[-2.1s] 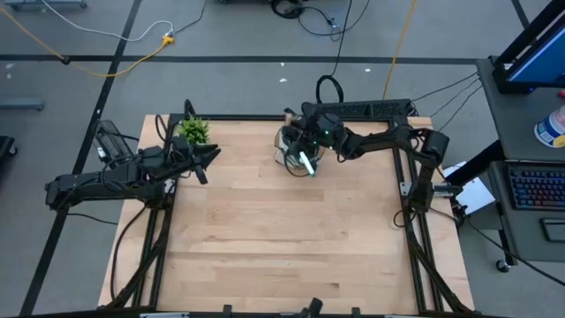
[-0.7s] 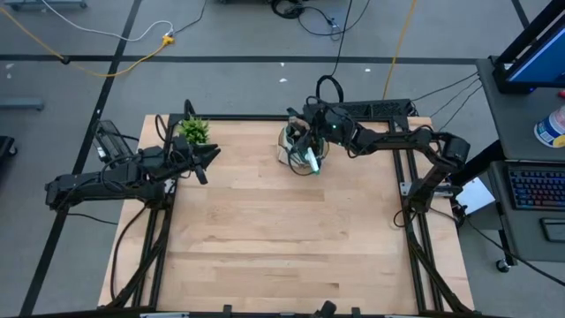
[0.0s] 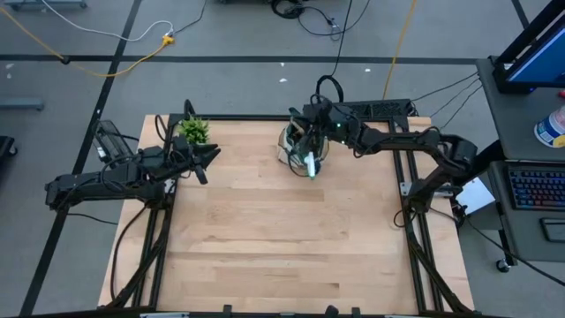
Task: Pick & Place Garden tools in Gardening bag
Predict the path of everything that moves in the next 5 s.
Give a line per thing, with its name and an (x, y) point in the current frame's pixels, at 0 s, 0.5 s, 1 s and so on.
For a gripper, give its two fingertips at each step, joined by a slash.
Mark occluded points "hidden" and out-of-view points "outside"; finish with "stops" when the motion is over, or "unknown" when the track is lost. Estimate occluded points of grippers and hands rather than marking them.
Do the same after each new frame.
canvas gardening bag: (304, 148) (306, 150) (309, 152) (311, 153) stops
white and green garden tool: (310, 163) (318, 164) (324, 165) (327, 165) (329, 164) (331, 163) stops
wooden-handled tool with green tip: (300, 125) (300, 130) (300, 132) stops
robot's right gripper: (293, 119)/(294, 118) (294, 120)/(295, 119) (298, 123)/(298, 122) (300, 129)/(300, 128) (297, 134)/(298, 133) (294, 135)/(299, 129) (291, 129)/(299, 121) (297, 120)/(300, 116) (298, 122)/(298, 122) (303, 126)/(303, 126) (309, 129)/(309, 129)

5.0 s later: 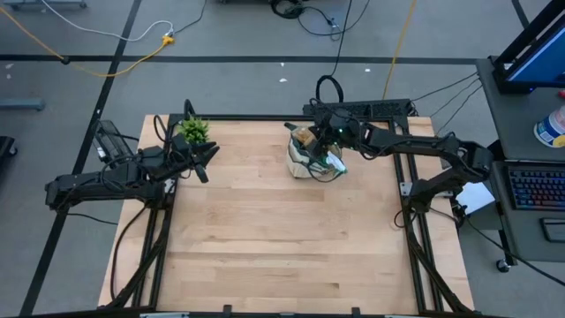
robot's left gripper: (217, 143)/(219, 147) (217, 143)/(219, 147) (217, 143)/(219, 146) (220, 149)/(222, 154) (221, 150)/(223, 155) (221, 151)/(223, 155) (223, 153)/(224, 158) (215, 151)/(216, 156) (209, 155)/(211, 160) (218, 163)/(220, 168) (220, 167)/(222, 172)
robot's right gripper: (309, 129)/(309, 129) (315, 128)/(315, 128) (315, 122)/(315, 122) (345, 131)/(346, 130) (355, 147)/(355, 147) (359, 156)/(359, 156) (363, 160)/(363, 160) (362, 162)/(362, 162) (365, 161)/(365, 161) (360, 167)/(360, 167) (358, 172)/(358, 172)

